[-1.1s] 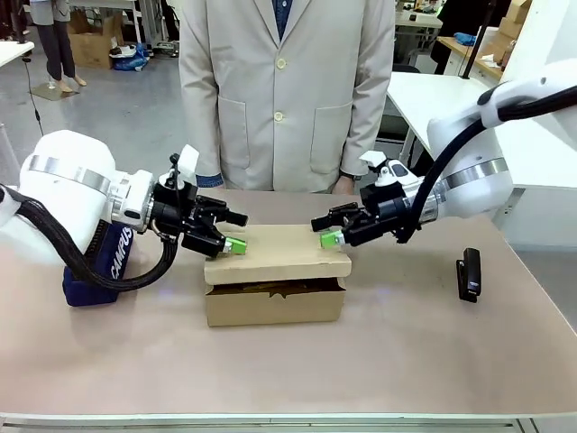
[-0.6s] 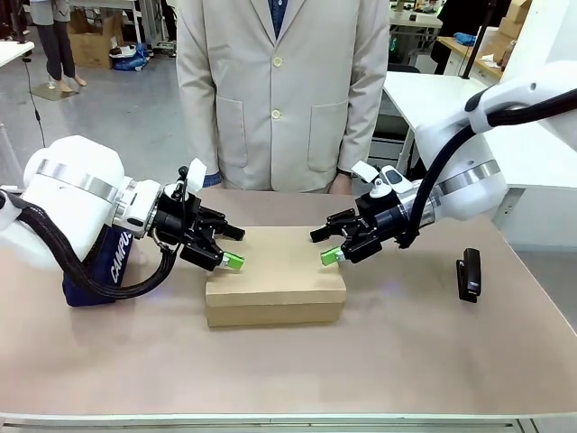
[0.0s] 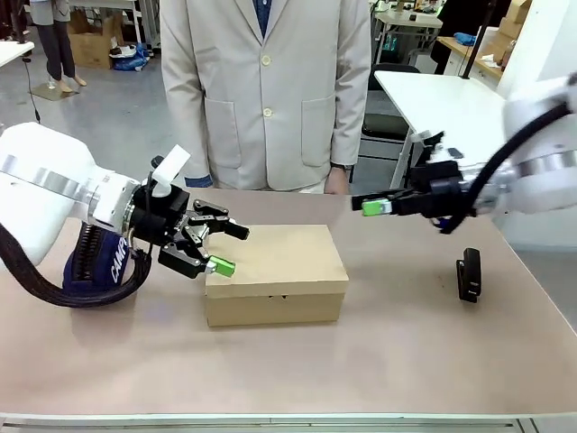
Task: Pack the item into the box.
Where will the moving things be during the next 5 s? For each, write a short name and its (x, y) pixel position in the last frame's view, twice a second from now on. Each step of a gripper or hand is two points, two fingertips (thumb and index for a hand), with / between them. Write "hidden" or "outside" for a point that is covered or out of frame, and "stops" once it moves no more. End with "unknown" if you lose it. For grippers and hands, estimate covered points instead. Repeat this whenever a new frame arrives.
brown cardboard box: (276, 275) (276, 275) (276, 275) (276, 275) (276, 275) (276, 275) (279, 263) (284, 242) (286, 244) (288, 250) (288, 250)
hand on the left: outside outside outside outside outside (206, 175)/(211, 194) (229, 168)/(236, 182) (268, 156)/(278, 163) (210, 248)/(227, 266) (255, 196)/(239, 208) (246, 195)/(239, 209)
hand on the right: (325, 199)/(330, 214) (322, 200)/(327, 215) (320, 200)/(325, 215) (321, 202)/(326, 216) (325, 203)/(330, 216) (353, 200)/(341, 215) (368, 200)/(357, 223) (365, 203)/(373, 238) (317, 173)/(313, 194) (319, 195)/(343, 210) (325, 215)/(346, 227)
robot's left gripper: (236, 270)/(250, 235) (236, 267)/(251, 237) (132, 175)/(157, 188) outside/(16, 167) (27, 144)/(49, 175) stops
robot's right gripper: (348, 207)/(361, 211) (359, 209)/(370, 207) (446, 191)/(465, 168) (504, 205)/(515, 178) (500, 202)/(516, 174) stops

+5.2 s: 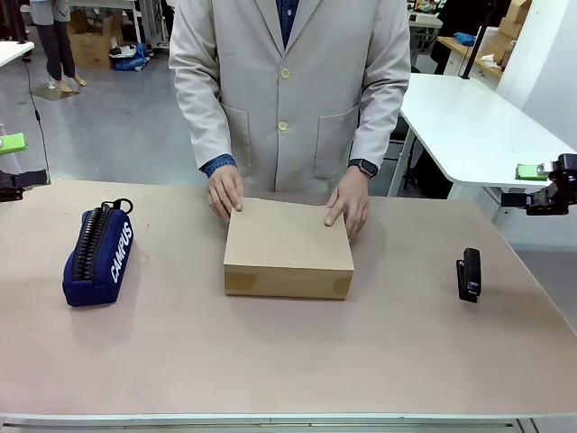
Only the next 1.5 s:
hand on the left: (242, 195)/(239, 209) (238, 175)/(234, 186) (235, 160)/(230, 167) outside
hand on the right: (327, 224)/(348, 234) (330, 196)/(344, 207) (331, 179)/(340, 192) (326, 202)/(332, 216)

